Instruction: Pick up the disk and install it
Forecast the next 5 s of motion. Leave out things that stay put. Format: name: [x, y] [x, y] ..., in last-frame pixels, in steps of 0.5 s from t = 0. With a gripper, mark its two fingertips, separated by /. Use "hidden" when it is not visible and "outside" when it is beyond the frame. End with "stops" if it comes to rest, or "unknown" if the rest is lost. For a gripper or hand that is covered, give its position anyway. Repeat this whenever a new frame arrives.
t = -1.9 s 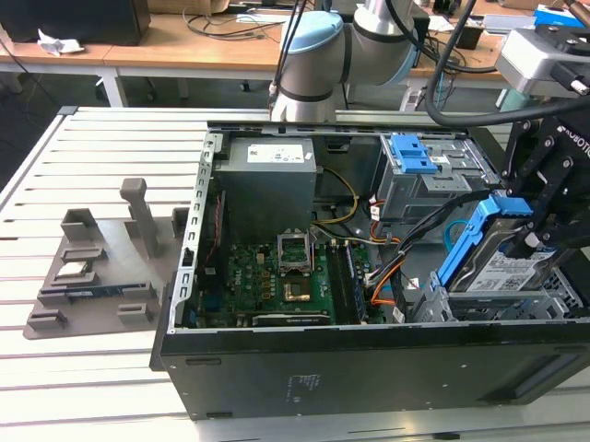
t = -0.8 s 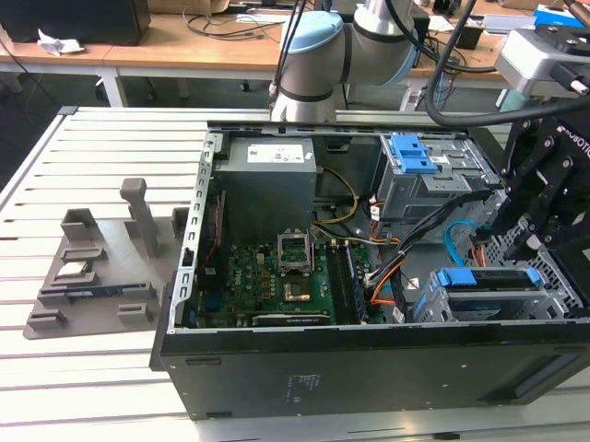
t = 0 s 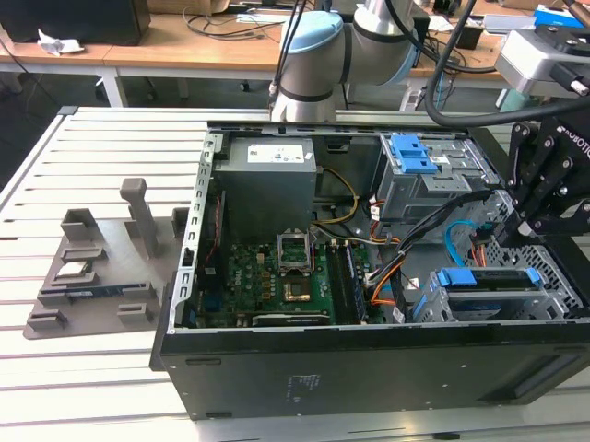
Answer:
black two-finger gripper: [502, 246]/[497, 237] [507, 245]/[502, 236] [512, 244]/[506, 235] [516, 243]/[511, 234] [523, 242]/[517, 233] [531, 241]/[526, 232] [536, 238]/[531, 229] [536, 234]/[530, 225] [526, 230]/[520, 221] [513, 226]/[508, 218] [506, 229]/[501, 220]

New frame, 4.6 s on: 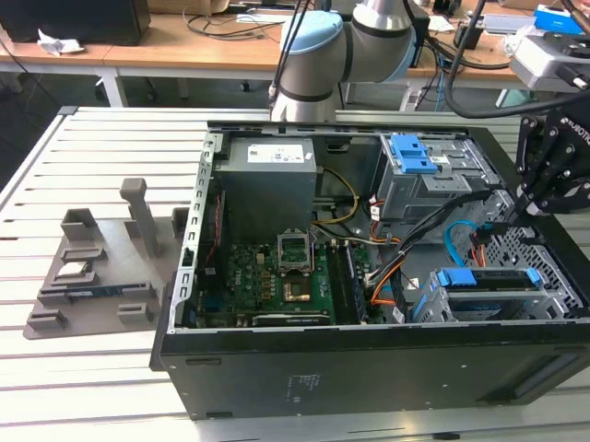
black two-finger gripper: [511, 226]/[505, 217] [505, 229]/[500, 221] [500, 233]/[494, 225] [496, 235]/[490, 227] [494, 237]/[489, 229] [493, 236]/[489, 229] [492, 235]/[490, 230] [493, 236]/[490, 231] [495, 242]/[492, 237] [498, 249]/[494, 244] [501, 256]/[497, 250]

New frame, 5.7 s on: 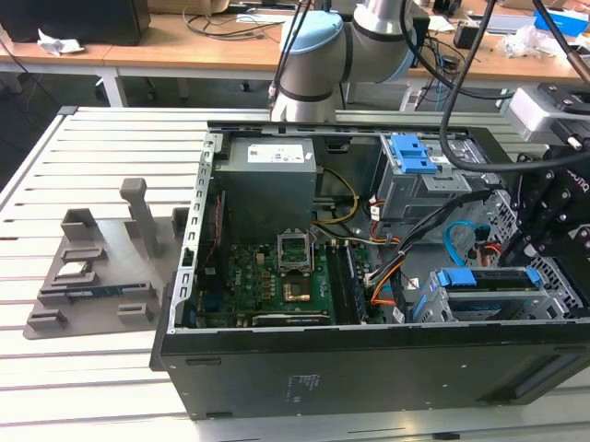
black two-finger gripper: [505, 265]/[501, 260] [506, 268]/[502, 262] [506, 270]/[503, 265] [507, 273]/[503, 267] [507, 274]/[503, 268] [506, 274]/[502, 269] [505, 274]/[502, 269] [505, 275]/[501, 268] [506, 277]/[501, 268] [506, 279]/[501, 267] [509, 272]/[504, 260]

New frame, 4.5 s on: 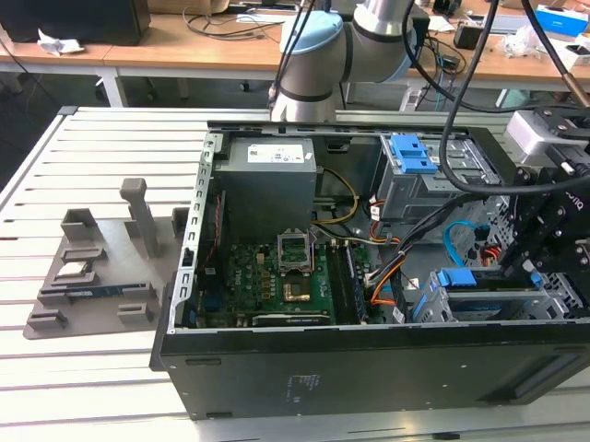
black two-finger gripper: [506, 279]/[501, 267] [509, 272]/[504, 260] [513, 264]/[507, 253] [516, 257]/[511, 246] [520, 250]/[514, 239] [518, 244]/[512, 234] [512, 239]/[507, 230] [507, 235]/[501, 225] [498, 232]/[493, 222] [490, 231]/[484, 222] [489, 230]/[483, 221]

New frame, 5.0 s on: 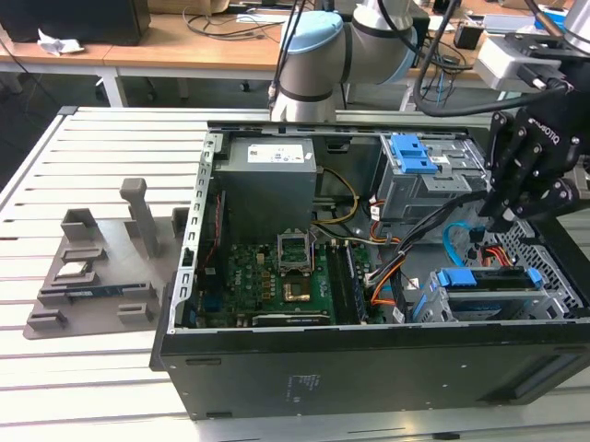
blue SATA data cable: [458, 239] [459, 239] [459, 239] [459, 239] [460, 238] [461, 238] [461, 239] [463, 241] [466, 244] [469, 248] [470, 249]
black two-finger gripper: [489, 230]/[483, 221] [485, 236]/[480, 227] [481, 240]/[476, 231] [478, 240]/[473, 232] [476, 238]/[472, 232] [476, 238]/[473, 232] [476, 241]/[473, 235] [477, 246]/[474, 241] [482, 258]/[478, 252] [486, 269]/[482, 264] [488, 272]/[484, 266]

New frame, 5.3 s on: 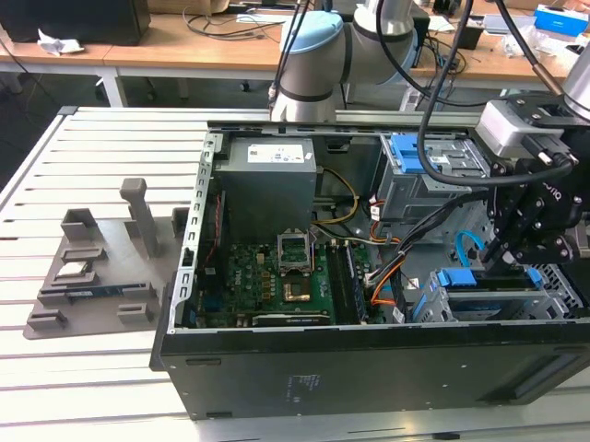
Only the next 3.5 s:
black two-finger gripper: [488, 272]/[484, 266] [488, 273]/[484, 268] [488, 274]/[484, 267] [490, 273]/[485, 264] [491, 272]/[486, 261] [497, 257]/[492, 246] [501, 249]/[495, 239] [502, 248]/[497, 238]

